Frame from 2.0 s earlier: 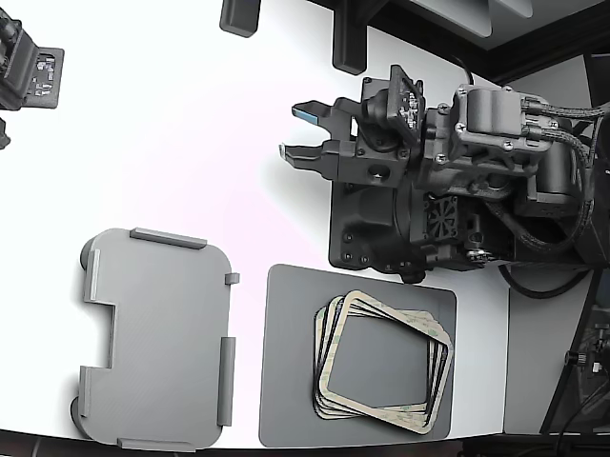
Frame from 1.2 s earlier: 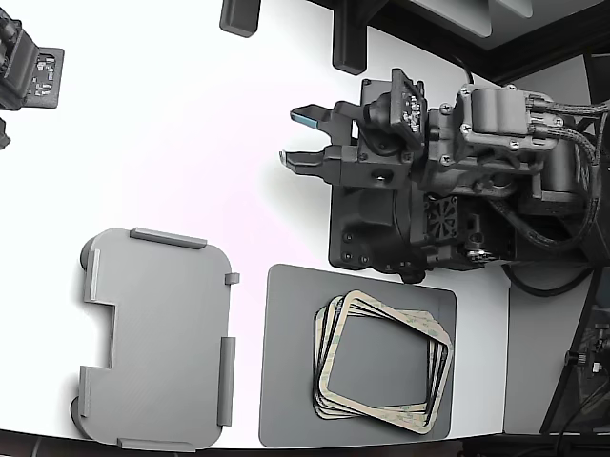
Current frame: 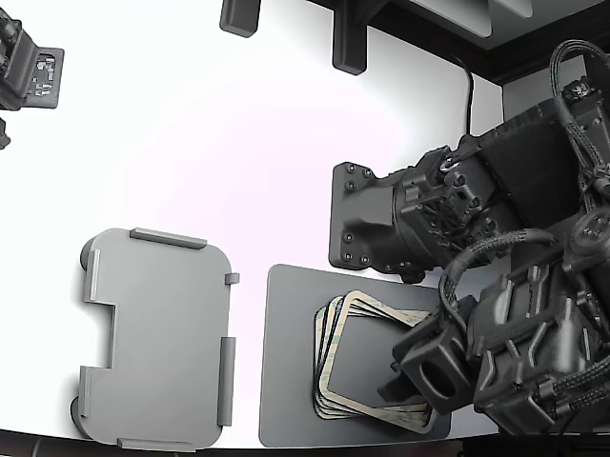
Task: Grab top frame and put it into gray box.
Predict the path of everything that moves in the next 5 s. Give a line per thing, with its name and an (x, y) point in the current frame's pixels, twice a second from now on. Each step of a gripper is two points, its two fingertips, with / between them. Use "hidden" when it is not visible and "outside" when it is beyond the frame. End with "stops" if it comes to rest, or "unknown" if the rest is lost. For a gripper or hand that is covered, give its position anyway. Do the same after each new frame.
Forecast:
black robot gripper: (392, 366)/(378, 391) (409, 386)/(396, 413) (417, 403)/(404, 431) (421, 410)/(410, 441) (409, 410)/(398, 439) (412, 408)/(401, 435) (407, 406)/(397, 432) (401, 408)/(395, 431) (401, 410)/(396, 430) (397, 413)/(394, 427) (389, 422)/(386, 434)

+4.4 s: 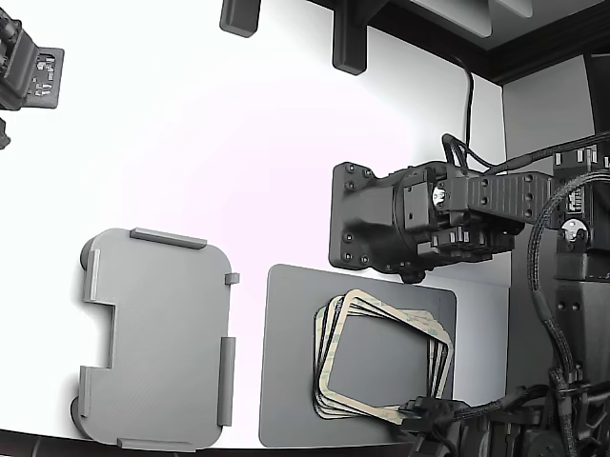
beige rectangular frame: (386, 361) (385, 371) (385, 382) (384, 392) (312, 385) (239, 377) (191, 341) (175, 342) (170, 343) stops
black robot gripper: (398, 411)/(396, 426) (391, 420)/(388, 432) (383, 429)/(380, 439) (376, 438)/(372, 446) (320, 365)/(316, 373) (264, 291)/(260, 301) (242, 291)/(240, 298) (231, 301)/(229, 308) (227, 302)/(225, 309) stops

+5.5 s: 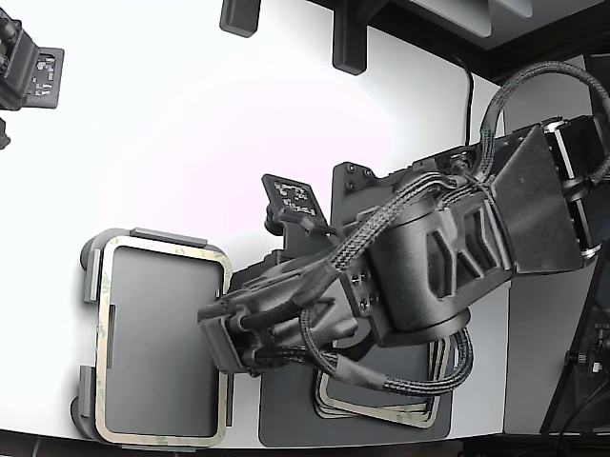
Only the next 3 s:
black robot gripper: (218, 303)/(215, 309) (216, 302)/(213, 309) (216, 294)/(208, 302) (215, 286)/(203, 295) (221, 231)/(203, 244) (243, 128)/(220, 153) (284, 115)/(270, 154)

